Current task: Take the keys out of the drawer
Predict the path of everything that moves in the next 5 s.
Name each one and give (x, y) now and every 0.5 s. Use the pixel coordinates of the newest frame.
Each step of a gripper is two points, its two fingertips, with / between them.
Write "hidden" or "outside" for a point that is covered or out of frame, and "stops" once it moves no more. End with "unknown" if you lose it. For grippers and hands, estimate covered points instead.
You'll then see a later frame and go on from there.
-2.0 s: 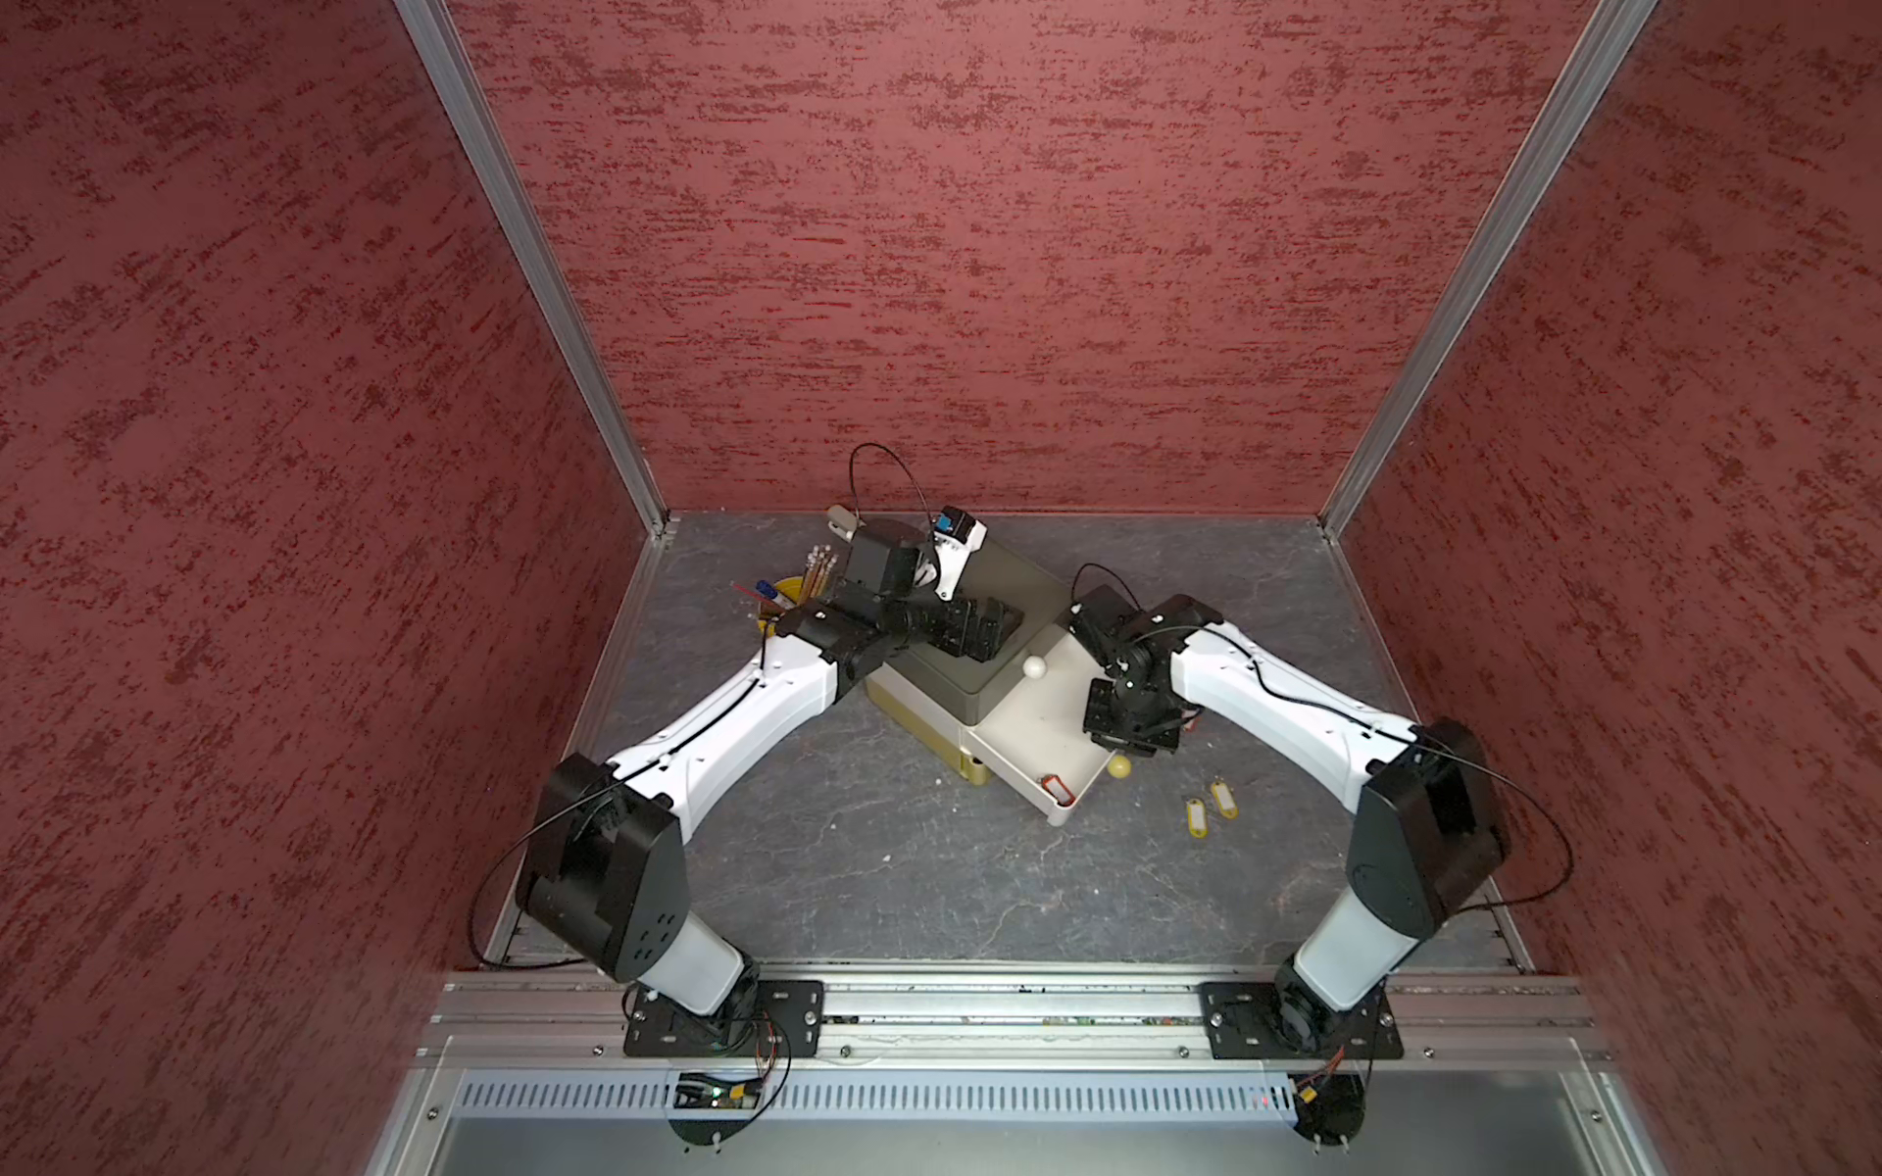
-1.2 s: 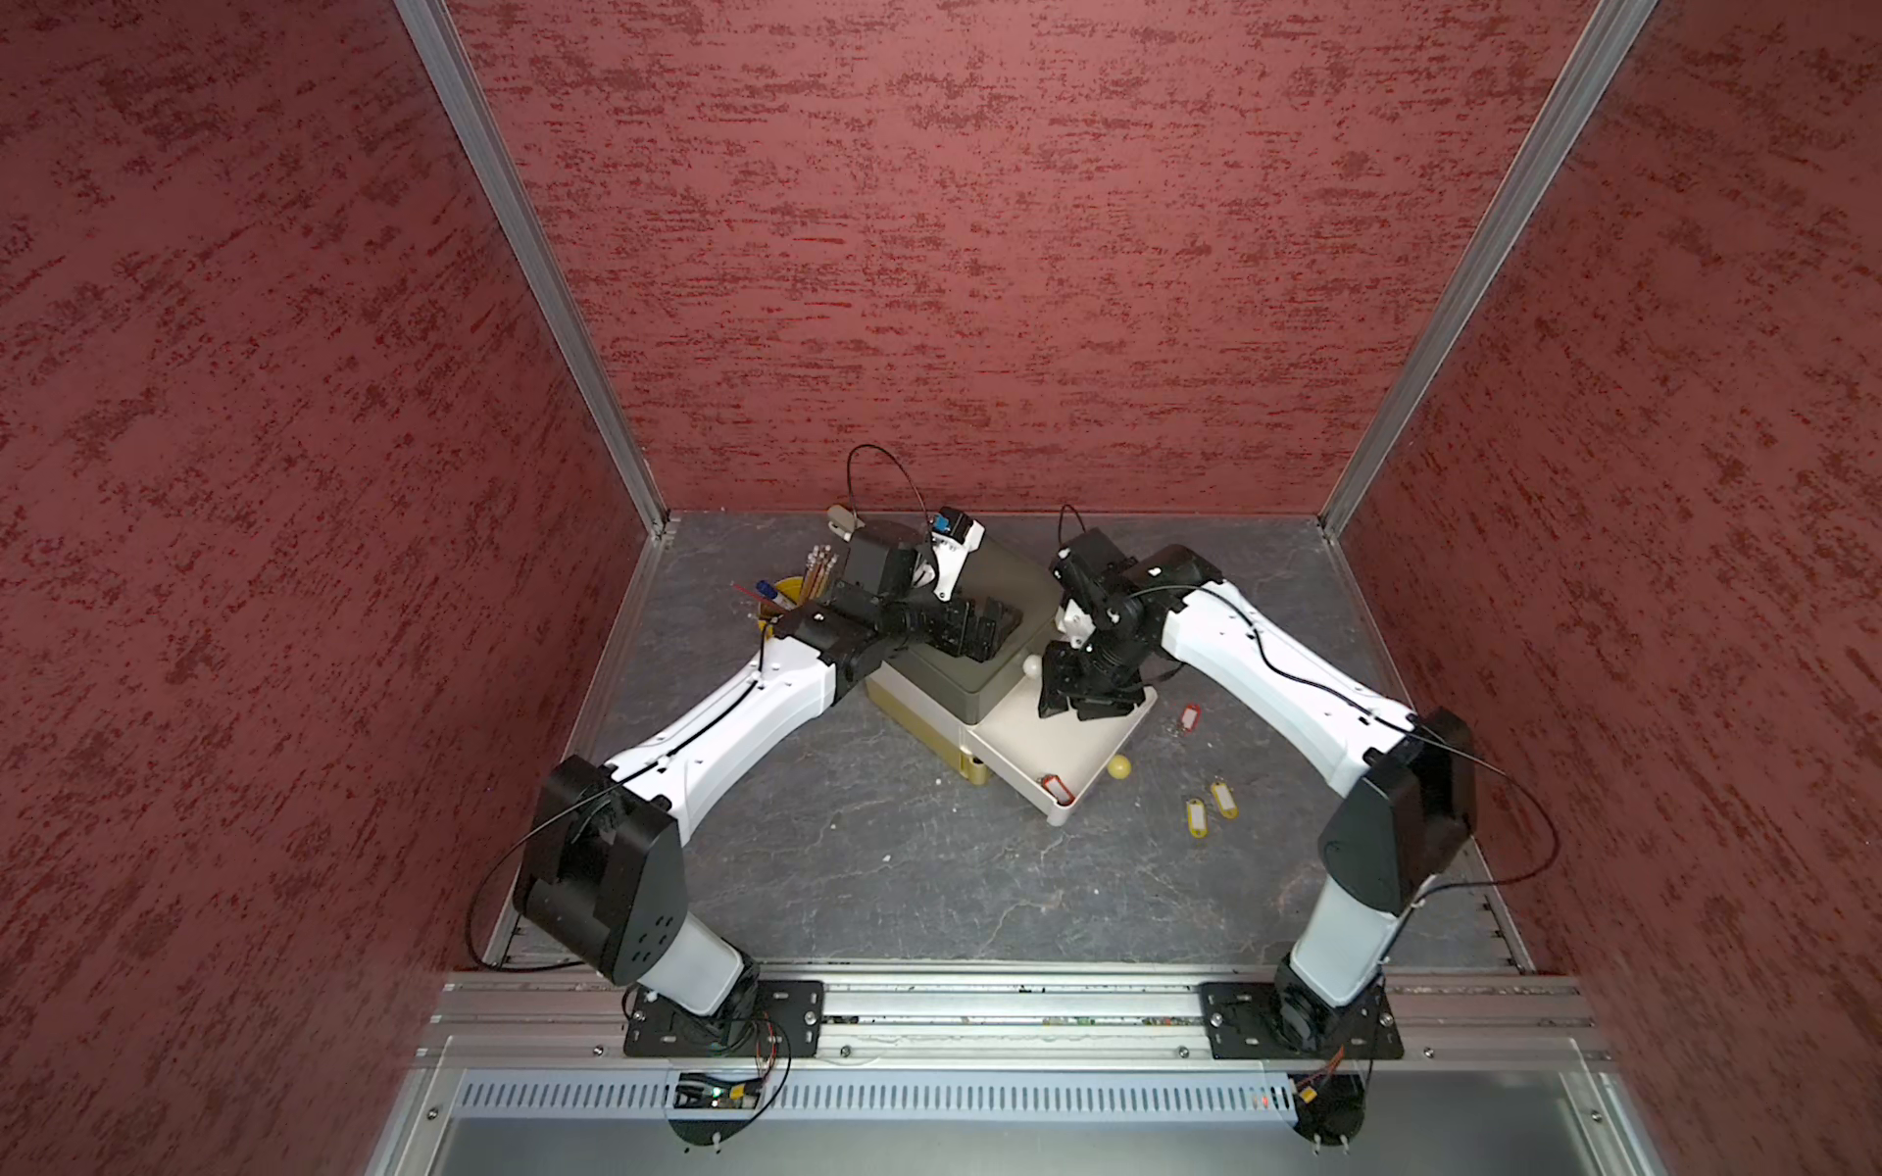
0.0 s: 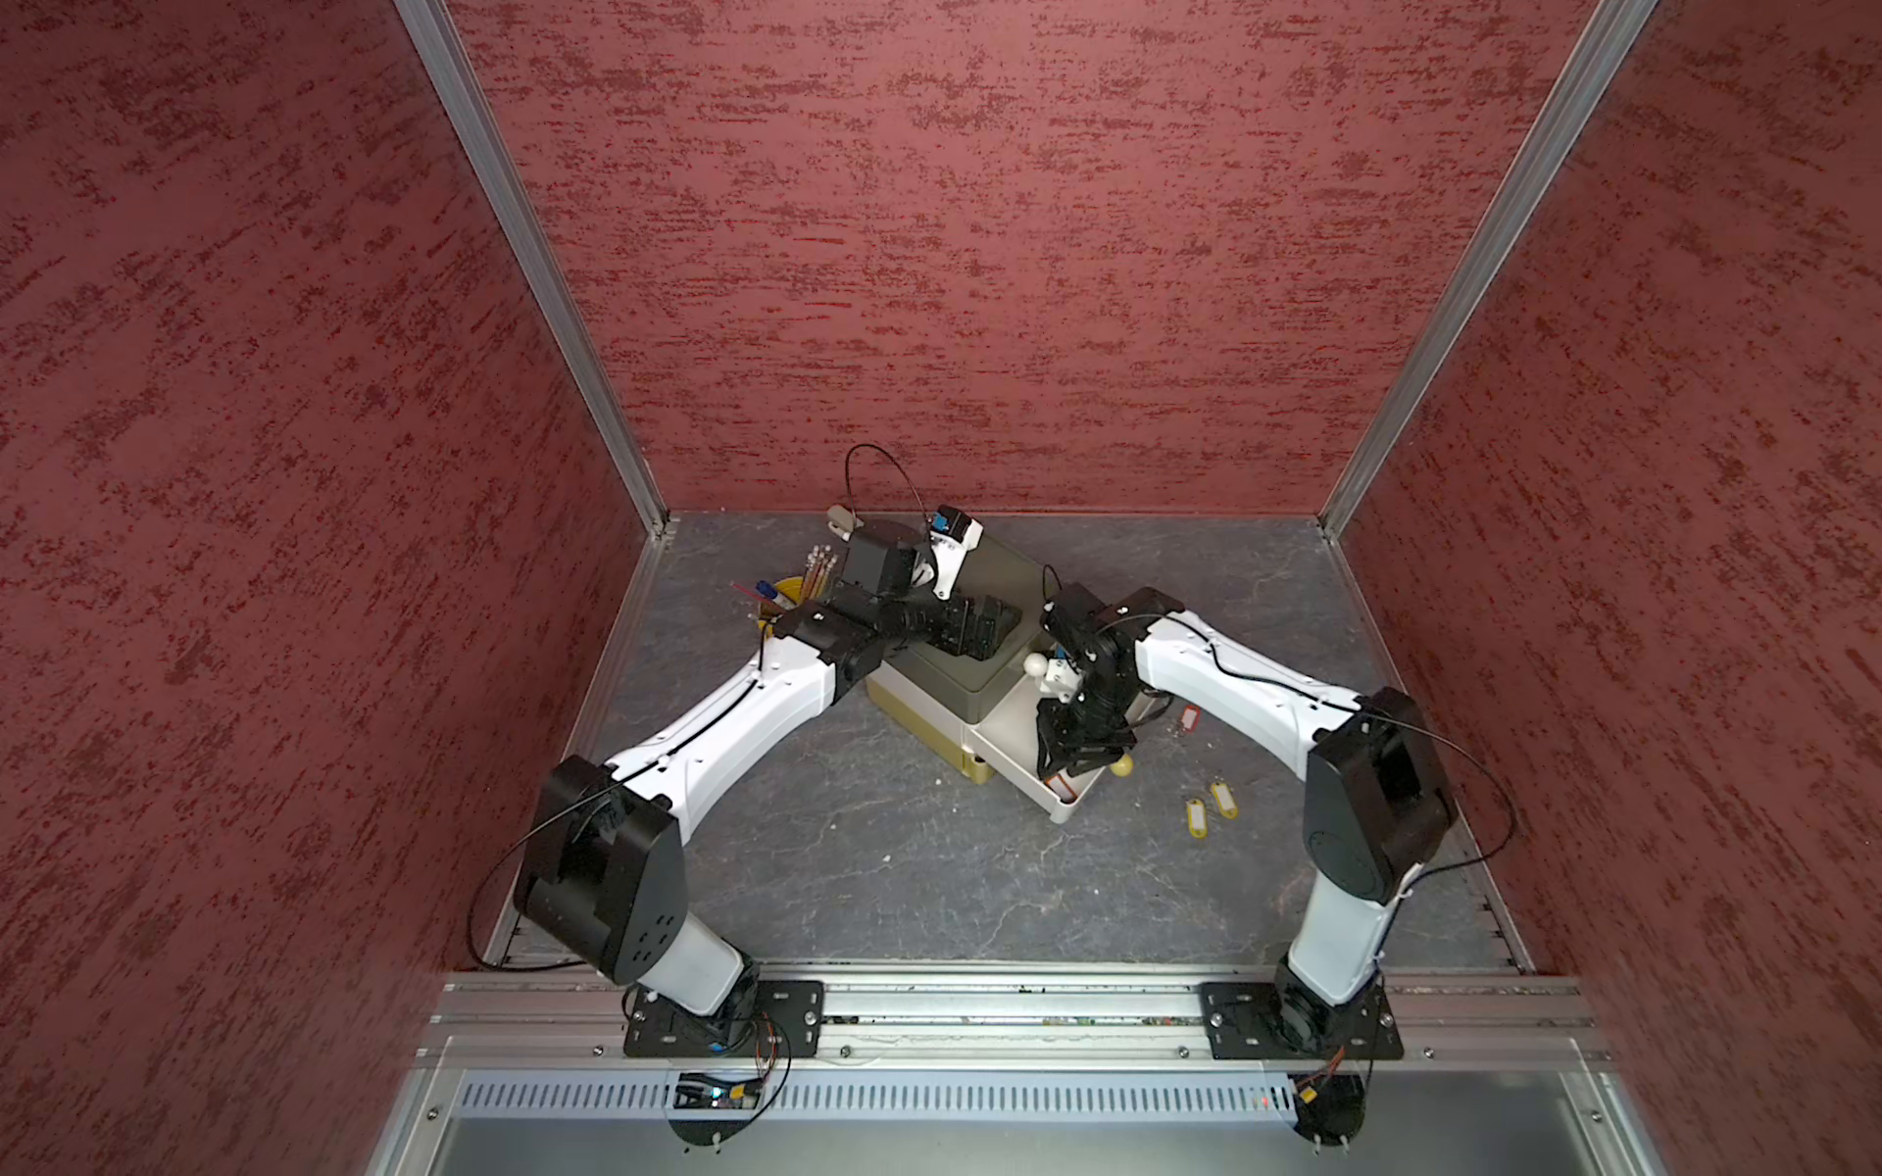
key with red tag: (1062, 785) (1067, 788) (1073, 772) (1079, 757) (1079, 756) (1079, 756) (1079, 756) (1079, 749) (1100, 717) (1203, 685) (1214, 723)
robot's right gripper: (1041, 776)/(1068, 774) (1058, 781)/(1071, 779) (1080, 763)/(1080, 763) (1081, 738)/(1082, 738) (1070, 686)/(1083, 686) (1069, 736)/(1091, 733) (1072, 737)/(1093, 734) (1080, 740)/(1084, 739) (1103, 678)/(1104, 678) (1218, 669)/(1219, 669) (1230, 711)/(1230, 711)

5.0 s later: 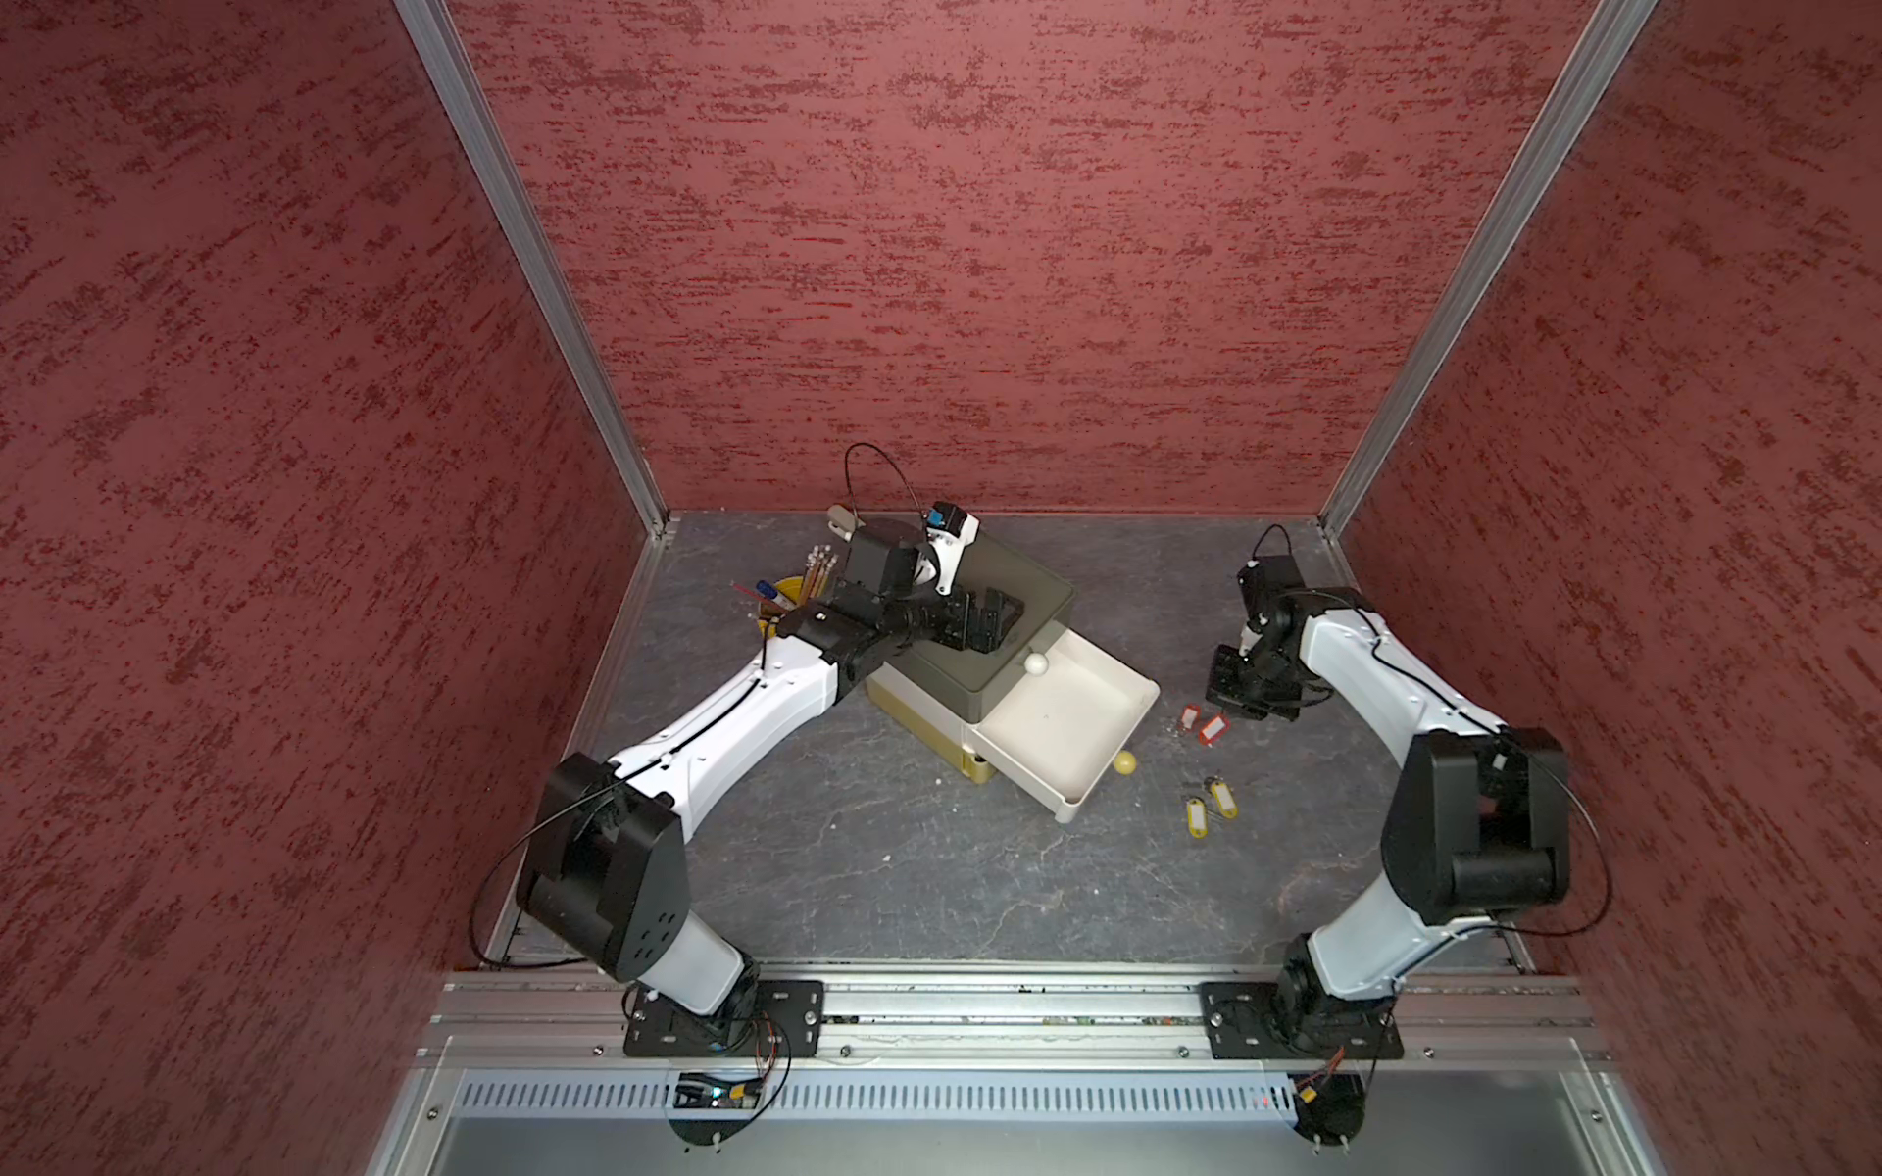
white drawer with yellow knob: (1062, 720) (1062, 720) (1062, 720) (1062, 720) (1062, 720) (1062, 720) (1058, 717) (1053, 714) (1043, 710) (1023, 698) (1001, 682)
robot's right gripper: (1230, 711)/(1230, 711) (1220, 721)/(1220, 721) (1206, 711)/(1232, 720) (1200, 660)/(1238, 681) (1165, 742)/(1193, 775) (1125, 752)/(1148, 784) (1116, 742)/(1136, 772) (1114, 743)/(1121, 759) (1104, 740)/(1108, 752) (1083, 723)/(1087, 734) (1063, 700)/(1067, 711)

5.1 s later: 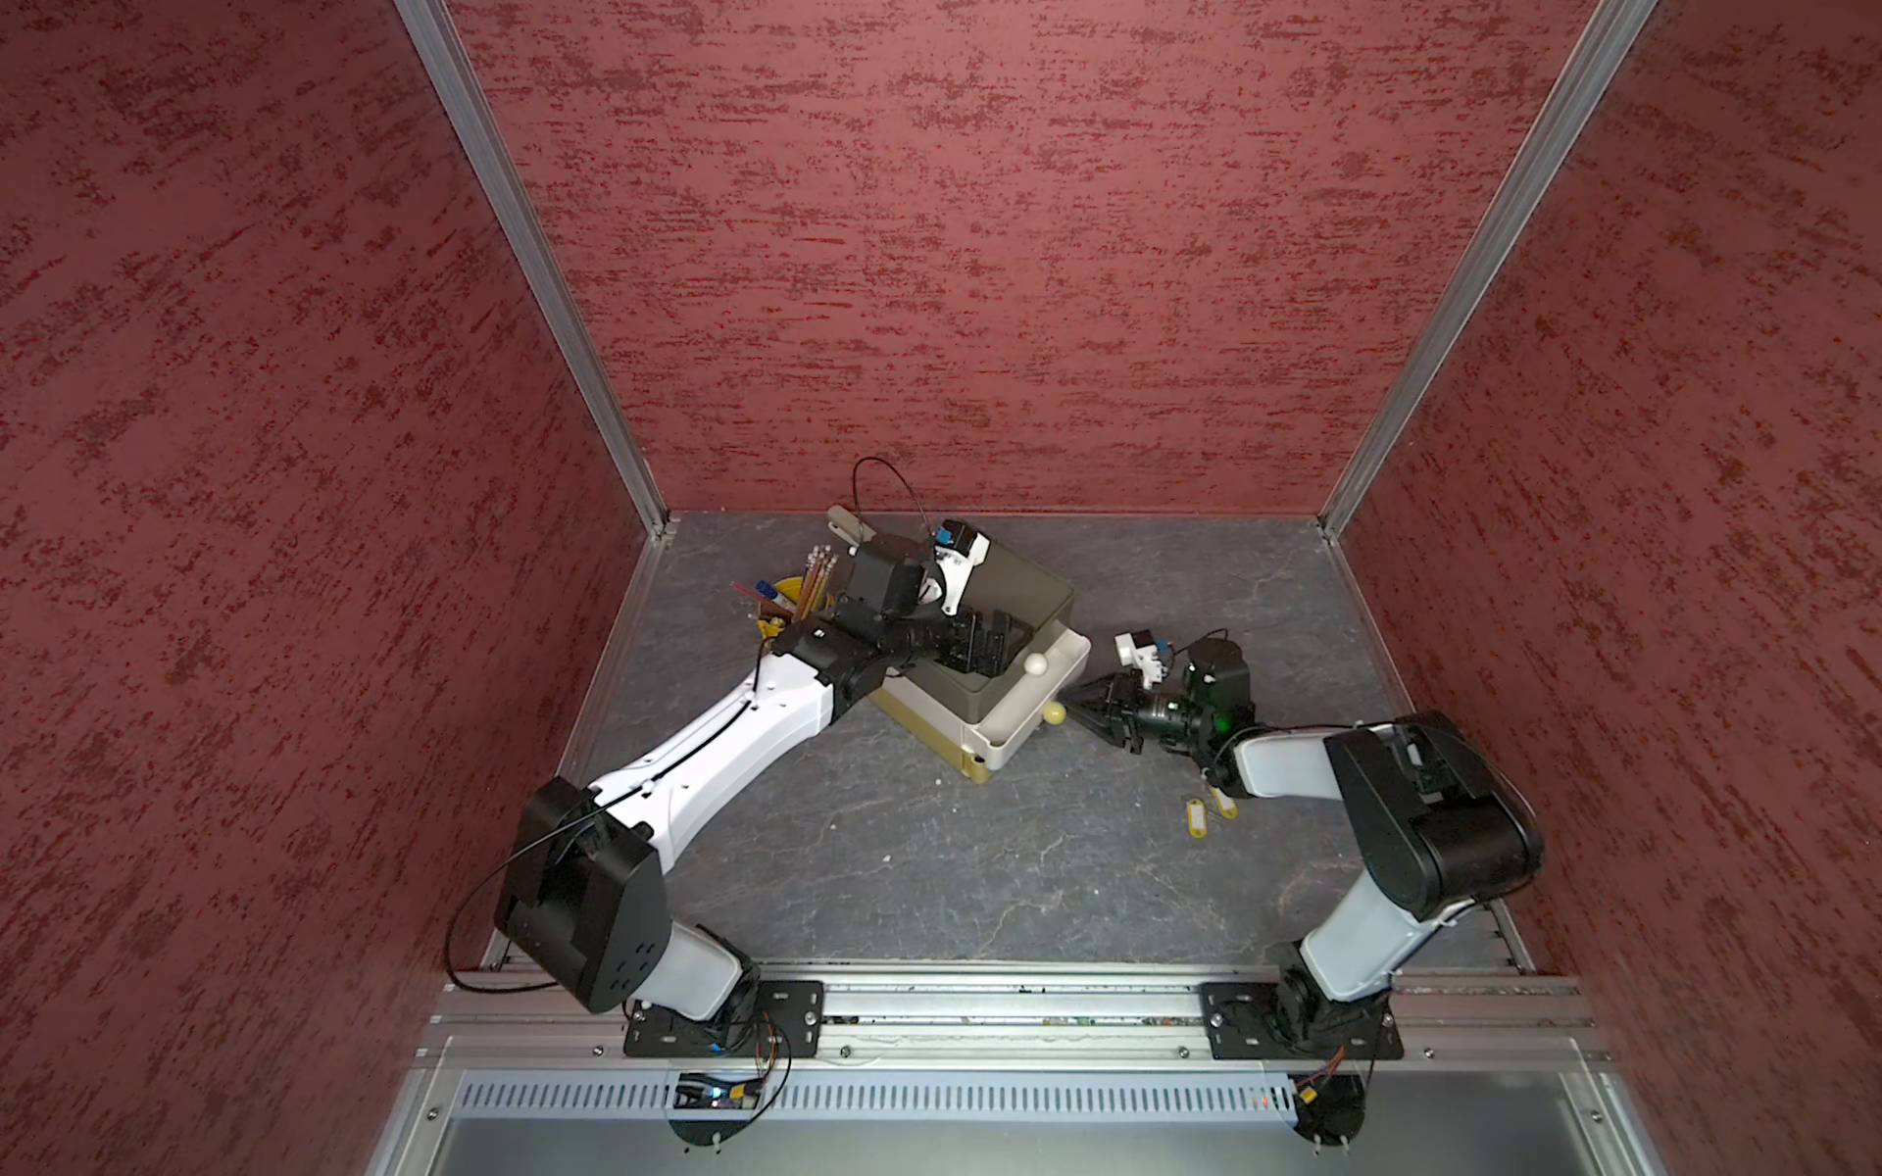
robot's right gripper: (1059, 695)/(1063, 706) (1048, 706)/(1053, 718) (1063, 721)/(1071, 735) (1043, 686)/(1051, 699) (1034, 681)/(1046, 699) (1049, 704)/(1084, 743) (1043, 725)/(1081, 757) (1031, 720)/(1048, 745) (1024, 713)/(1035, 731) stops

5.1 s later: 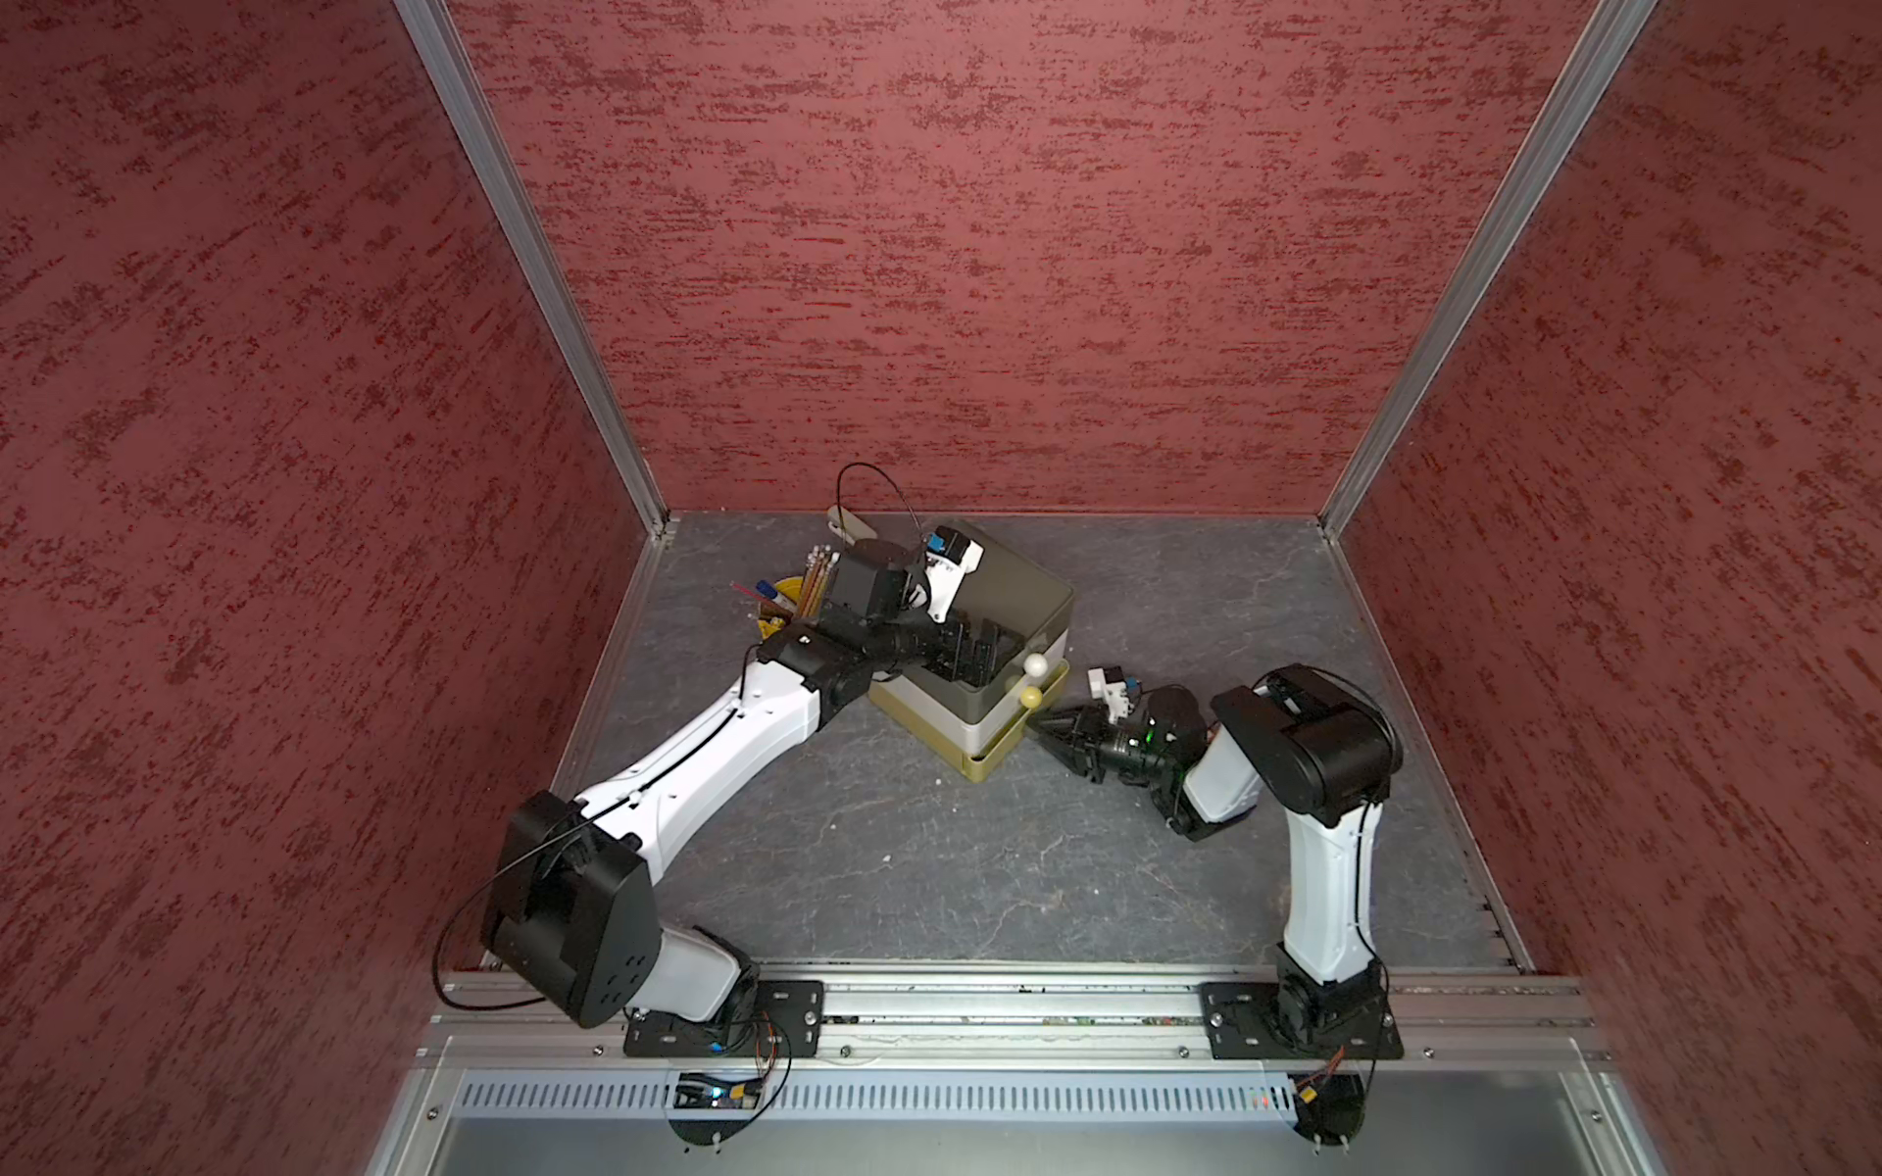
yellow drawer: (970, 694) (1004, 718) (1030, 738) (1041, 747) (1041, 747) (1040, 743) (1039, 737) (1041, 736) (1047, 737) (1055, 741) (1062, 747)
key with black tag: hidden hidden (1004, 776) (1012, 785) (1012, 785) (1012, 781) (1014, 773) (1018, 771) (1023, 772) (1032, 779) (1042, 788)
robot's right gripper: (1030, 722)/(1033, 732) (1069, 758)/(1072, 768) (1096, 786)/(1098, 797) (1099, 790)/(1104, 809) (1098, 776)/(1102, 814) (1081, 730)/(1097, 771) (1125, 763)/(1182, 803) (1058, 722)/(1118, 743) (1033, 732)/(1093, 738) (1053, 762)/(1114, 752) (1046, 764)/(1110, 761)

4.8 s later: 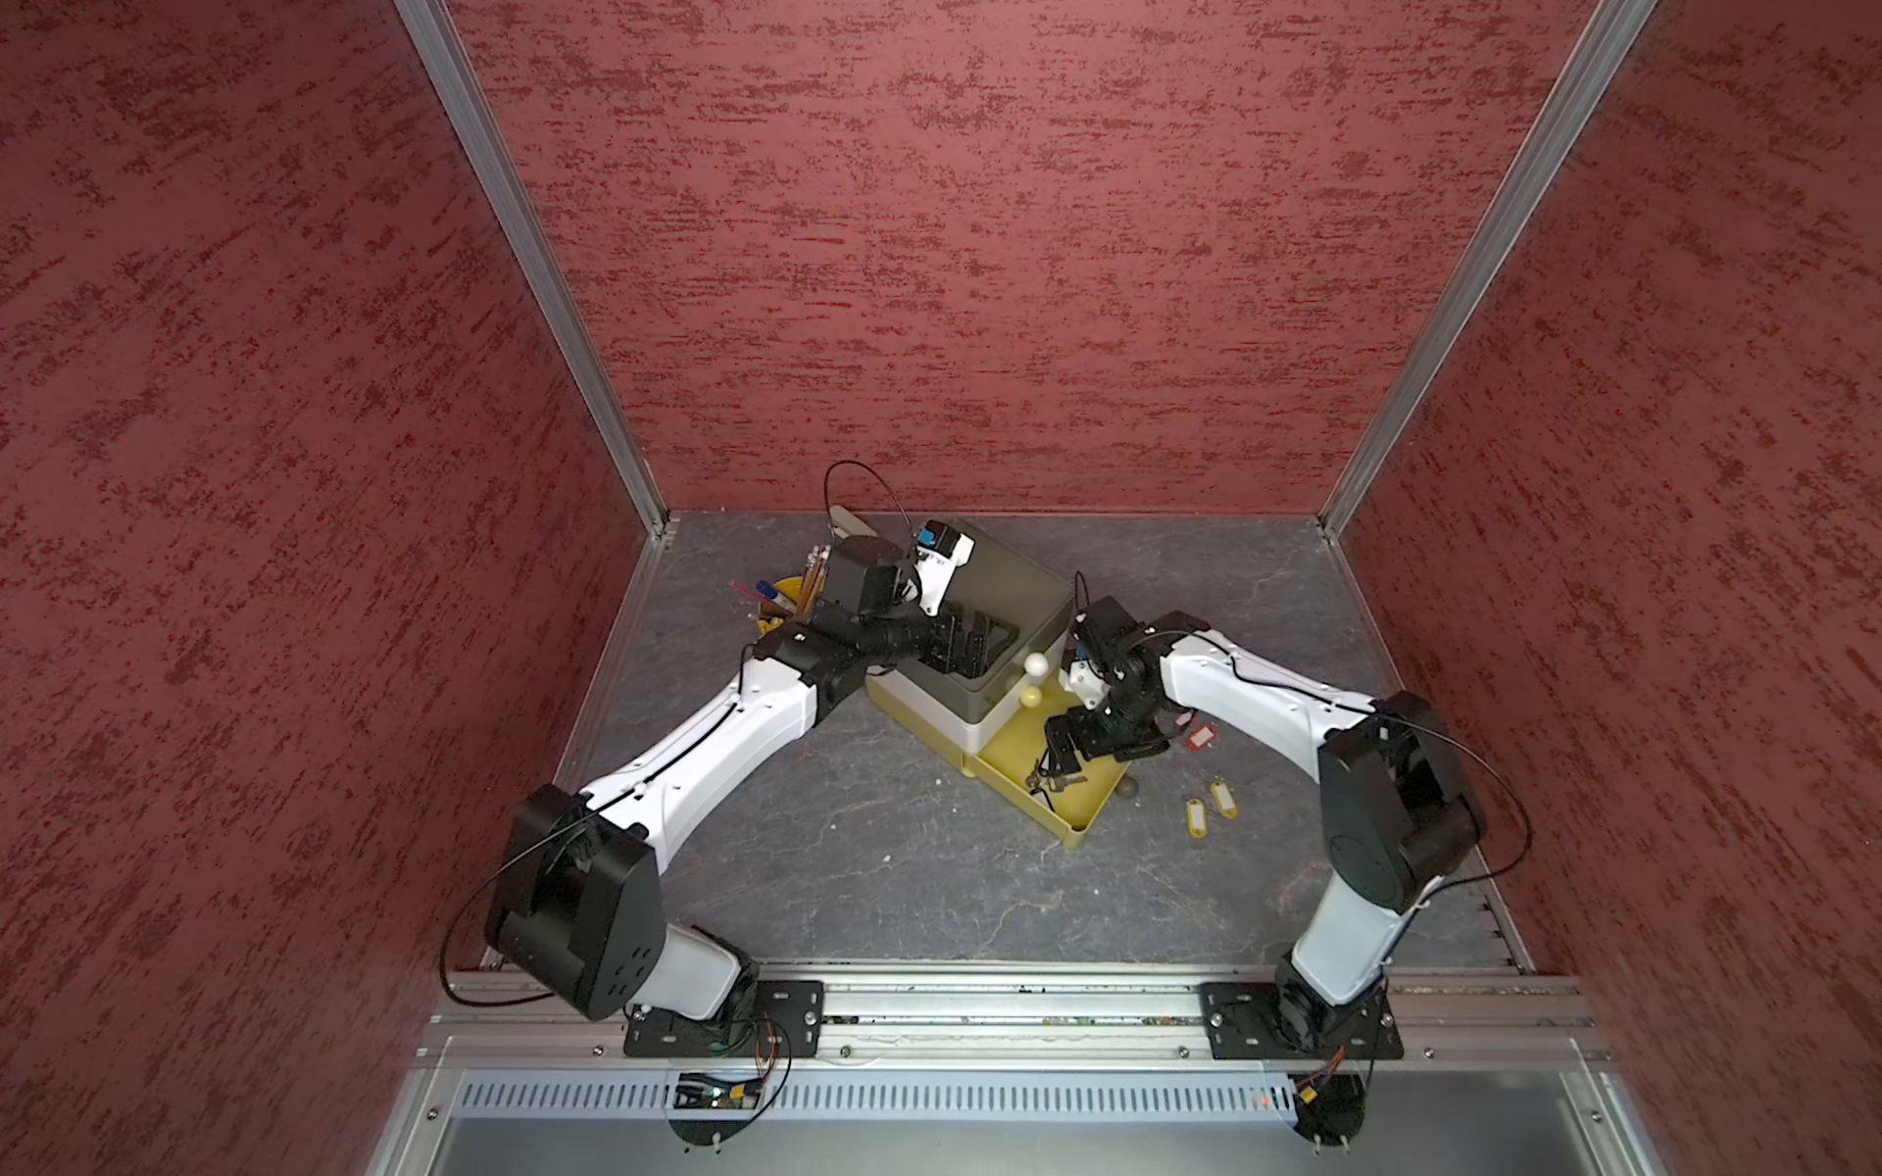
key with black tag: (1041, 788) (1044, 788) (1045, 788) (1047, 788) (1060, 801) (1068, 805) (1071, 803) (1073, 805) (1077, 802) (1079, 794) (1086, 753)
key with black tag: (1056, 767) (1056, 767) hidden hidden hidden hidden hidden hidden hidden hidden (1100, 764)
robot's right gripper: (1054, 773)/(1116, 760) (1035, 762)/(1095, 764) (1038, 774)/(1077, 772) (1040, 777)/(1070, 774) (1064, 790)/(1083, 788) (1084, 780)/(1085, 780) (1076, 778)/(1096, 777) (1067, 792)/(1089, 790) (1074, 793)/(1081, 792) (1087, 778)/(1088, 778) (1086, 731)/(1087, 731)

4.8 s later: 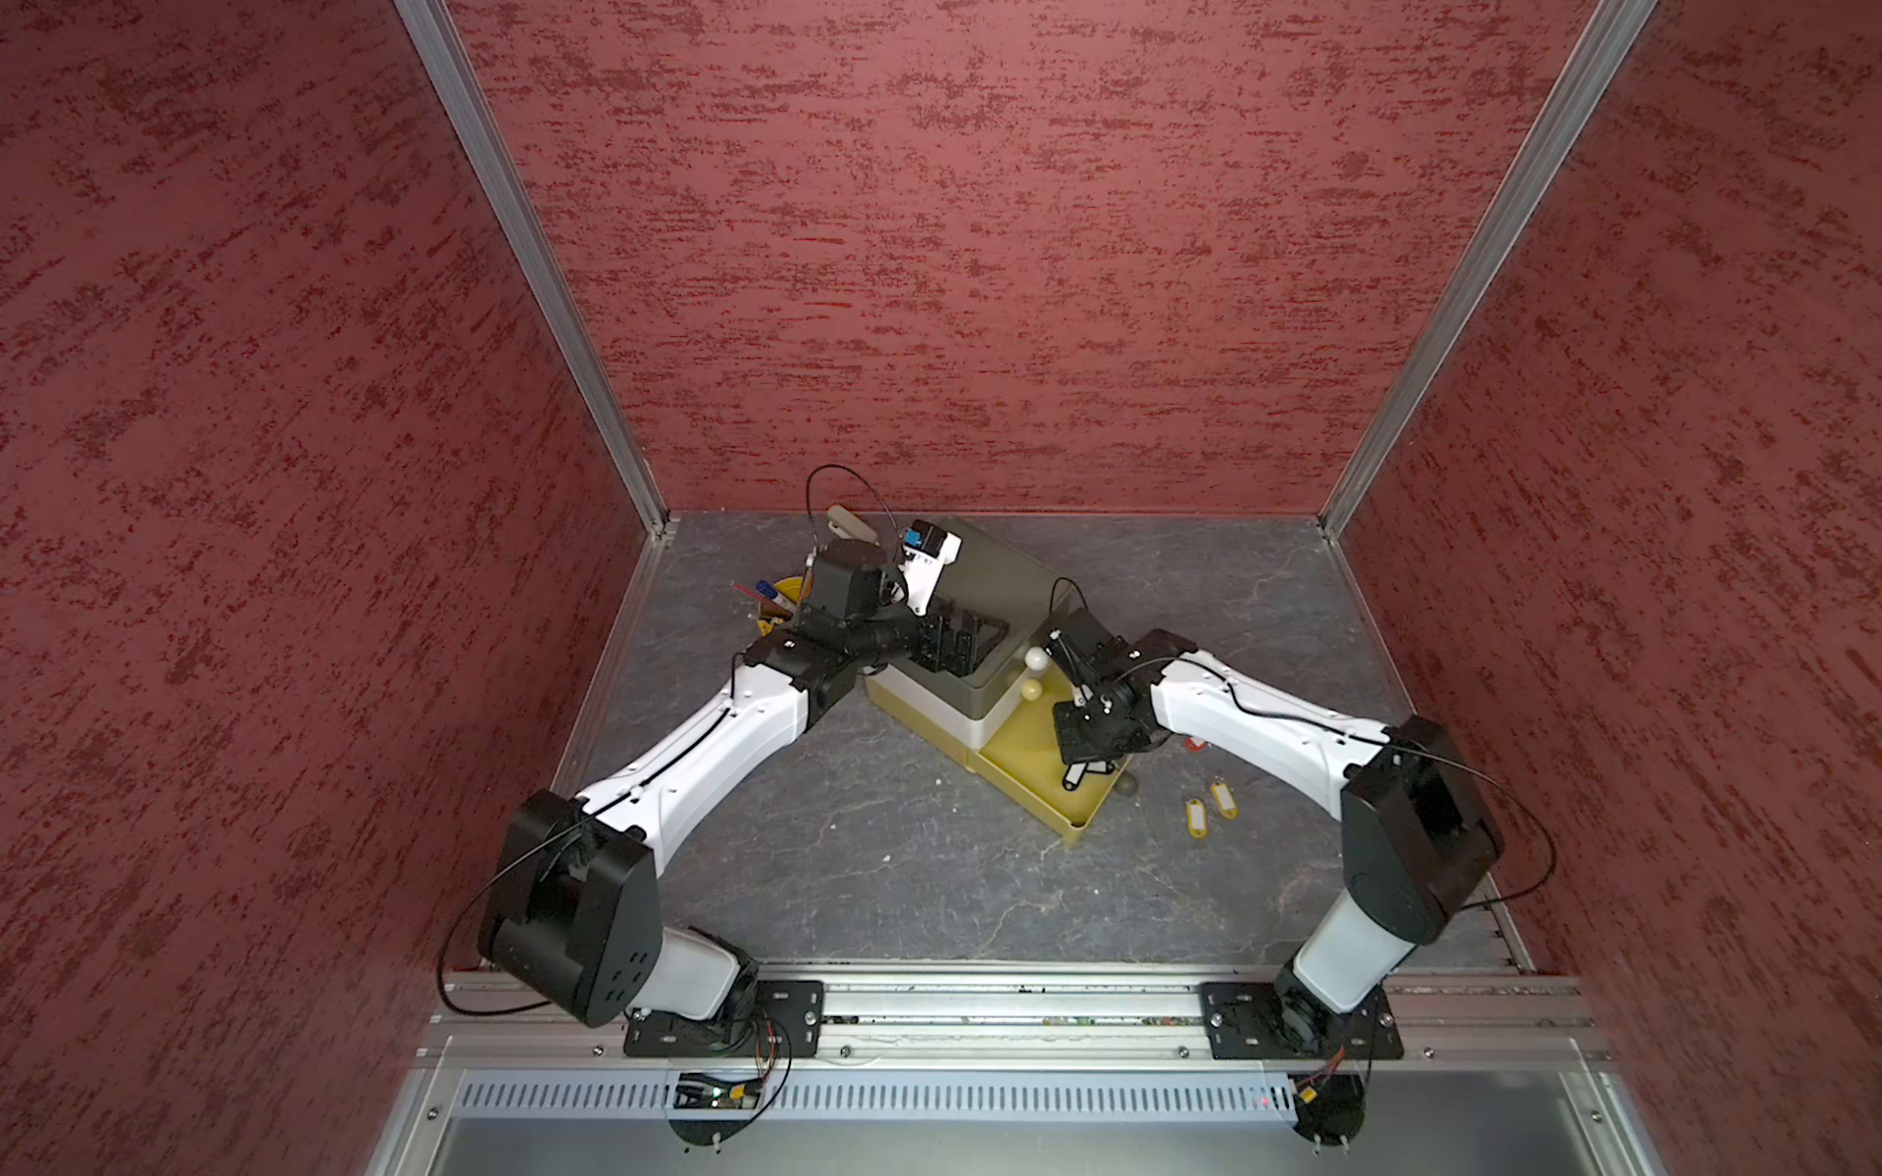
key with black tag: (1076, 773) (1100, 723) (1179, 688) (1170, 678) (1158, 669) (1156, 675) (1156, 676) (1156, 676) hidden hidden hidden
robot's right gripper: (1084, 749)/(1085, 749) (1112, 701)/(1112, 701) (1196, 668)/(1197, 669) (1210, 671)/(1211, 671) (1172, 654)/(1172, 654) (1166, 656)/(1195, 670) (1161, 632)/(1220, 667) (1147, 646)/(1209, 676) (1100, 665)/(1168, 676) (1054, 731)/(1119, 726) (1064, 753)/(1116, 743)

